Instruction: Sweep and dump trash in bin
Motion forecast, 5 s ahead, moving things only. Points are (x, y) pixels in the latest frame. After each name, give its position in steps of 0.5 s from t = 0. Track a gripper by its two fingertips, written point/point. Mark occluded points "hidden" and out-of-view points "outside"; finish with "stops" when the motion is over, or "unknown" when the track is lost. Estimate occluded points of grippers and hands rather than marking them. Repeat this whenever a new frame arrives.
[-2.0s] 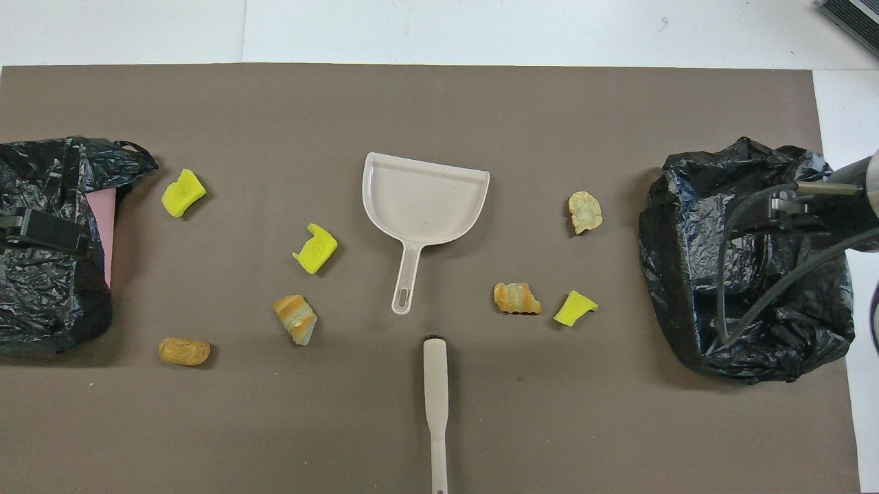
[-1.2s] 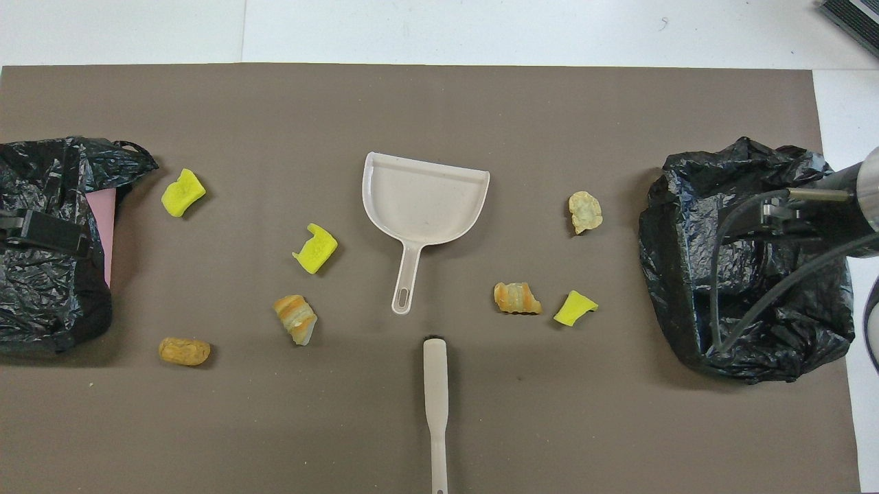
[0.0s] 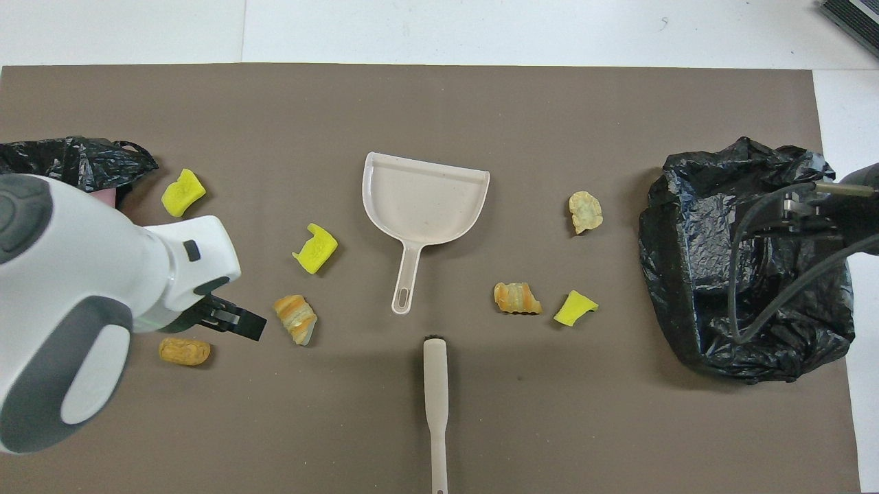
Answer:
beige dustpan: (423, 210) (423, 210) (423, 210) (423, 210) (423, 210) (423, 210) (423, 210) (430, 205) (434, 190) (430, 179) (437, 223)
beige hand brush: (437, 409) (437, 409) (437, 409) (437, 409) (437, 409) (437, 409) (443, 412) (446, 414) (410, 404) (365, 392) (269, 357)
robot's left gripper: (254, 327)/(194, 306) (342, 374)/(290, 345) (404, 406)/(355, 379) (442, 441)/(393, 418) (461, 465)/(412, 444) (462, 459)/(418, 440) (447, 451)/(432, 445) (444, 451)/(430, 446) (403, 440)/(389, 441) (344, 392)/(329, 397) (260, 375)/(243, 379)
robot's right gripper: (812, 245)/(734, 233) (707, 226)/(635, 214) (566, 222)/(506, 210) (507, 233)/(453, 219) (442, 251)/(392, 238) (421, 270)/(377, 260) (420, 279)/(388, 272) (421, 270)/(405, 266) (432, 254)/(415, 253) (496, 242)/(482, 252) (522, 242)/(519, 259)

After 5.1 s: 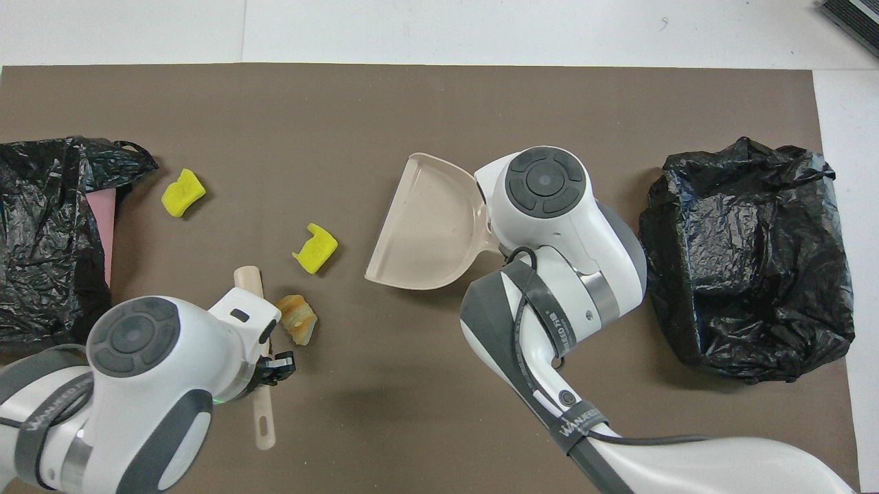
beige dustpan: (438, 229) (453, 268) (448, 291) (443, 282) (441, 277) (440, 275) (439, 276) (439, 276) (439, 277) (438, 281) (437, 284)
beige hand brush: (255, 353) (191, 354) (137, 398) (165, 388) (222, 349) (245, 324) (322, 306) (356, 292) (253, 263) (194, 260) (129, 210)
notched yellow sponge piece: (316, 248) (316, 248) (316, 248) (316, 248) (316, 248) (316, 248) (362, 248) (447, 253) stops
striped bread piece: (295, 318) (295, 318) (295, 318) (295, 318) (297, 318) (305, 317) (350, 337) (360, 342) stops
brown nugget: hidden hidden (184, 351) (200, 346) (252, 326) (272, 315) (348, 312) (363, 309) stops
robot's left gripper: (248, 373)/(232, 377) (172, 395)/(154, 400) (146, 434)/(129, 442) (179, 410)/(164, 418) (243, 368)/(228, 374) (282, 328)/(268, 333) (336, 329)/(322, 329) (371, 321)/(358, 323) (263, 295)/(248, 296) (155, 280)/(139, 280) (128, 241)/(113, 239)
robot's right gripper: (525, 242)/(524, 259) (518, 263)/(521, 279) (518, 264)/(520, 281) (515, 267)/(516, 283) (515, 266)/(514, 282) (513, 263)/(513, 279) stops

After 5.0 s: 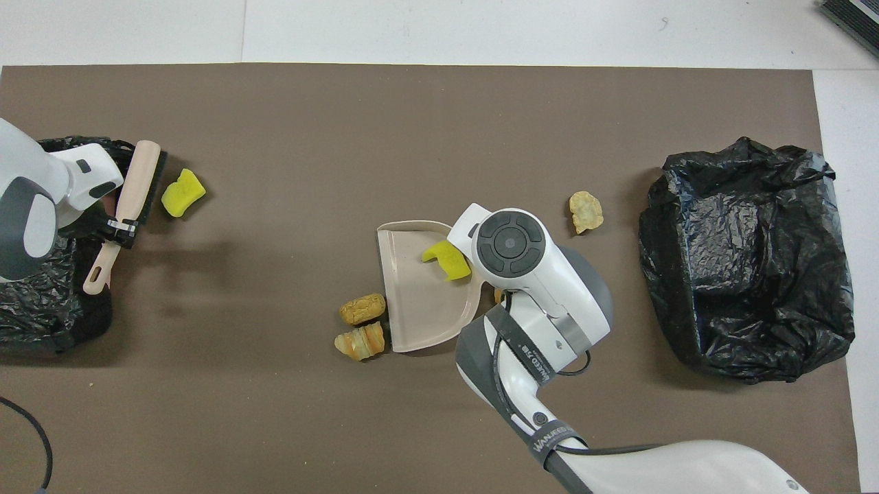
beige dustpan: (437, 284) (437, 284) (437, 285) (438, 286) (442, 289) (444, 291) (438, 300) (431, 310) (435, 304) (441, 295) (444, 292)
beige hand brush: (129, 210) (157, 222) (218, 256) (260, 289) (269, 321) (284, 349) (341, 346) (385, 338) (359, 318) (304, 292) (344, 294)
yellow sponge chunk: (183, 192) (205, 200) (261, 227) (304, 258) (314, 269) (318, 264) (342, 255) (360, 258) (364, 258) (369, 254) (389, 264)
striped bread piece: (360, 342) (360, 342) (360, 342) (360, 342) (360, 342) (360, 342) (379, 349) (409, 355) (415, 345) (415, 331) (418, 327)
brown nugget: (363, 309) (363, 309) (363, 309) (363, 309) (363, 309) (363, 309) (383, 315) (418, 319) (431, 314) (437, 306) (441, 303)
robot's left gripper: (128, 242)/(113, 239) (174, 262)/(160, 259) (232, 293)/(219, 290) (272, 332)/(258, 331) (278, 377)/(264, 378) (308, 376)/(294, 379) (365, 372)/(352, 374) (409, 364)/(396, 366) (358, 343)/(344, 345) (303, 309)/(289, 310) (351, 323)/(338, 322)
robot's right gripper: (509, 259)/(511, 275) (509, 260)/(512, 276) (511, 261)/(513, 277) (514, 262)/(517, 278) (519, 270)/(520, 287) (520, 273)/(521, 289) (510, 282)/(512, 299) (506, 291)/(508, 307) (513, 283)/(514, 300) (519, 282)/(519, 298) (521, 281)/(521, 298)

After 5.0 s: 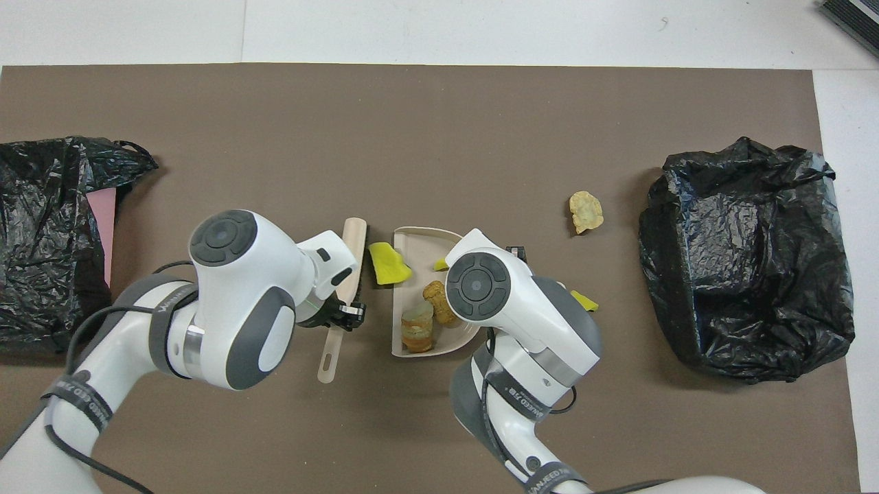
beige dustpan: (444, 292) (444, 292) (449, 275) (521, 240) (609, 215) (774, 229) (791, 247) (800, 255) (811, 265) (810, 266) (794, 254)
beige hand brush: (343, 294) (380, 309) (328, 291) (334, 331) (361, 376) (361, 403) stops
yellow sponge chunk: (389, 263) (420, 280) (427, 263) (497, 225) (582, 199) (752, 209) (784, 210) (794, 217) (793, 214) (751, 206) (720, 196)
notched yellow sponge piece: (456, 270) (456, 270) (465, 256) (540, 223) (631, 203) (803, 234) (822, 254) (837, 253) (843, 239) (808, 215) (772, 210)
striped bread piece: (418, 327) (420, 324) (426, 309) (492, 277) (570, 255) (723, 250) (742, 257) (755, 257) (755, 258) (713, 242) (714, 236)
brown nugget: (441, 303) (453, 313) (461, 297) (531, 267) (614, 251) (765, 268) (785, 277) (797, 270) (797, 263) (767, 235) (754, 235)
robot's left gripper: (351, 323)/(337, 322) (382, 334)/(368, 334) (337, 320)/(323, 322) (352, 372)/(338, 374) (375, 423)/(360, 425) (375, 430)/(360, 432) (386, 414)/(338, 423) (356, 349)/(306, 360) (294, 286)/(244, 293) (233, 247)/(178, 246) (161, 233)/(100, 234)
robot's right gripper: (521, 281)/(521, 298) (521, 281)/(521, 298) (532, 264)/(531, 281) (635, 231)/(632, 250) (806, 244)/(796, 264) outside/(874, 313) outside outside outside outside outside

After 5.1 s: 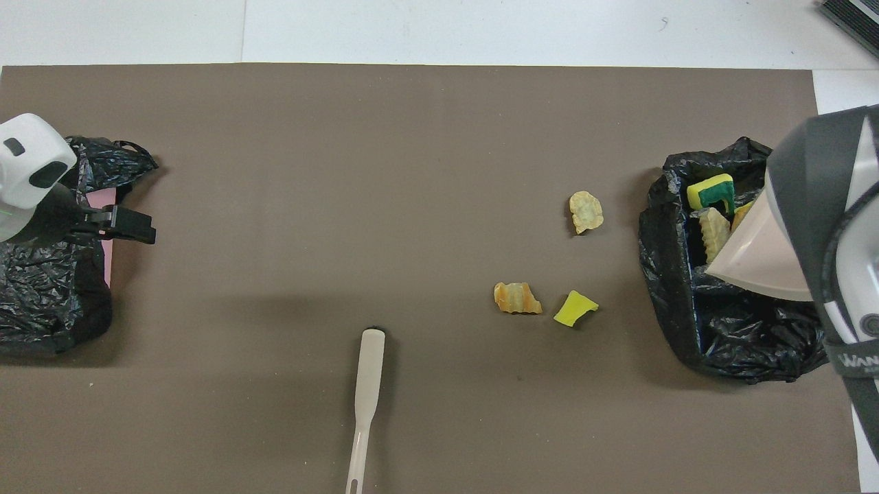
beige dustpan: (790, 251) (714, 186) (613, 153) (537, 139) (480, 145) (388, 187) (371, 204) stops
robot's left gripper: (150, 235)/(87, 237) (120, 242)/(52, 247) (109, 252)/(37, 258) (102, 253)/(26, 254) (115, 250)/(41, 247) (109, 247)/(34, 245) (97, 239)/(20, 237) (94, 237)/(16, 235) (92, 237)/(13, 235) (127, 237)/(50, 230) (238, 223)/(175, 208)
robot's right gripper: outside (848, 244)/(828, 262) (675, 221)/(653, 233) (530, 221)/(510, 224) (423, 238)/(406, 236) (387, 264)/(371, 262) (380, 274)/(364, 275) (388, 272)/(351, 273) (388, 328)/(331, 322) (376, 424)/(319, 415) (385, 465)/(333, 457)

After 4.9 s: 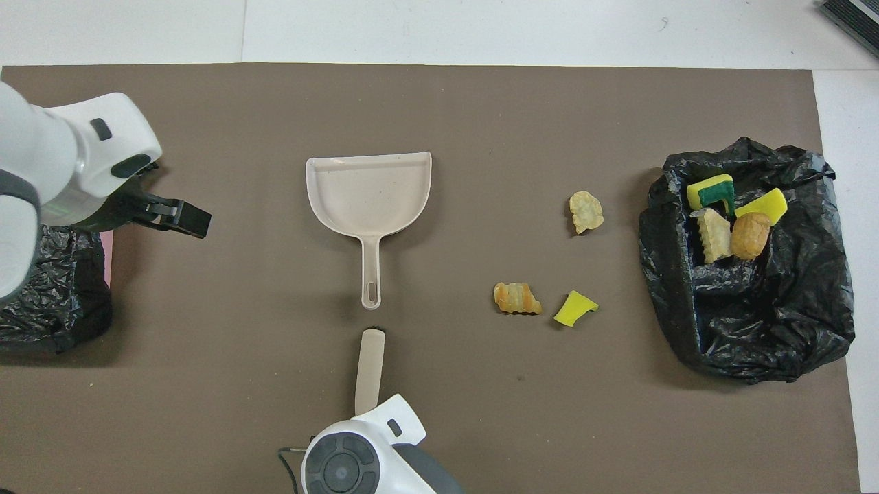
beige dustpan: (369, 206) (369, 206) (369, 206) (369, 206) (365, 199) (344, 184) (316, 187) (293, 211) (319, 248) (364, 289) (372, 298)
beige hand brush: (365, 403) (365, 403) (365, 403) (368, 403) (414, 404) (510, 390) (572, 377) (588, 375) (570, 355) (516, 296) (522, 250)
small orange croissant piece: (516, 298) (516, 298) (516, 298) (516, 298) (516, 298) (516, 298) (516, 298) (516, 298) (516, 298) (481, 288) (472, 291)
small yellow sponge scrap: (575, 307) (575, 307) (575, 307) (575, 307) (575, 307) (575, 307) (575, 307) (575, 307) (567, 305) (507, 248) hidden
robot's left gripper: (206, 227)/(139, 214) (301, 220)/(246, 207) (370, 240)/(319, 234) (391, 262)/(344, 261) (374, 261)/(358, 261) (328, 234)/(311, 231) (265, 249)/(250, 240) (219, 262)/(213, 246) (271, 292)/(269, 274) (291, 305)/(290, 288) (295, 311)/(293, 294)
robot's right gripper: (390, 454)/(336, 447) (385, 468)/(332, 459) (377, 466)/(337, 459) (364, 463)/(349, 461) (394, 474)/(378, 470) (502, 462)/(487, 455) (576, 424)/(561, 416) (573, 419)/(558, 411) (532, 379)/(518, 373) (502, 336)/(487, 332) (545, 287)/(529, 287)

